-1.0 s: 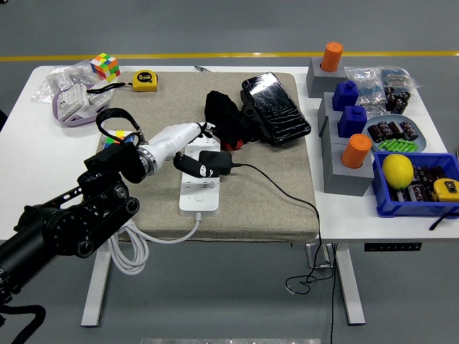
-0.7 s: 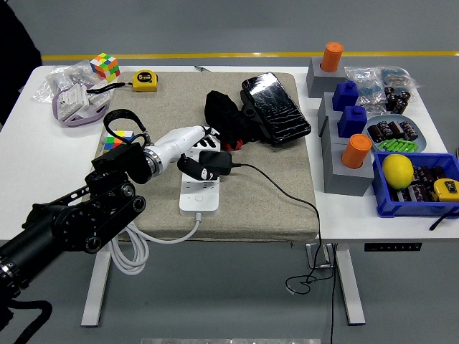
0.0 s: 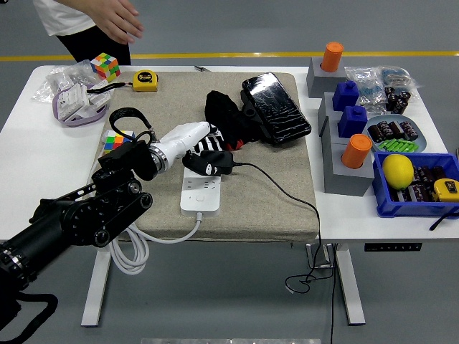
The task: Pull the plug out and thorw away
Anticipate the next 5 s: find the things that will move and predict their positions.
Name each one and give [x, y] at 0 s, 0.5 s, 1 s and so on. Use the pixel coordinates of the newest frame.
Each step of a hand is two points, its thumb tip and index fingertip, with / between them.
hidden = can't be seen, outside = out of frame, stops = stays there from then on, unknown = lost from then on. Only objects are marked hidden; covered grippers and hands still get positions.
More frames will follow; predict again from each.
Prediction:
black power adapter plug: [217, 162] [232, 151] [262, 184] [272, 193] [275, 196] stops
white and black robot hand: [228, 171]/[221, 138] [237, 159]/[237, 123] [271, 194]/[271, 156] [264, 190]/[274, 149] [250, 190]/[257, 138] [213, 209]/[226, 172] [193, 210]/[207, 187] [190, 217]/[205, 196] [191, 204]/[203, 178] [190, 150]/[190, 110] [186, 139]/[164, 96]
human hand: [138, 14]/[143, 29] [195, 123]/[204, 138] [189, 128]/[204, 138] [189, 128]/[204, 138] [189, 128]/[204, 138] [189, 128]/[205, 138] [189, 128]/[205, 138] [189, 128]/[205, 138] [188, 124]/[203, 135] [180, 93]/[188, 105] [156, 12]/[165, 21]

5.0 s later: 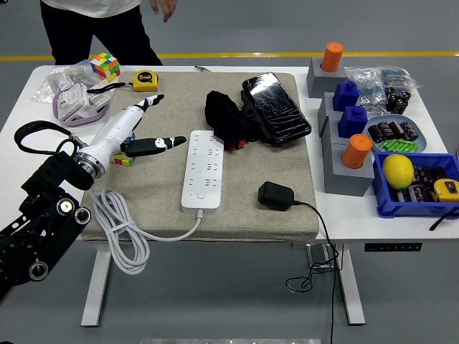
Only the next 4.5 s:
white and black robot hand: [186, 139]/[164, 96] [171, 135]/[147, 102] [172, 143]/[148, 107] [172, 144]/[148, 107] [171, 147]/[148, 110] [173, 144]/[150, 106] [173, 142]/[150, 105] [172, 145]/[149, 108] stops

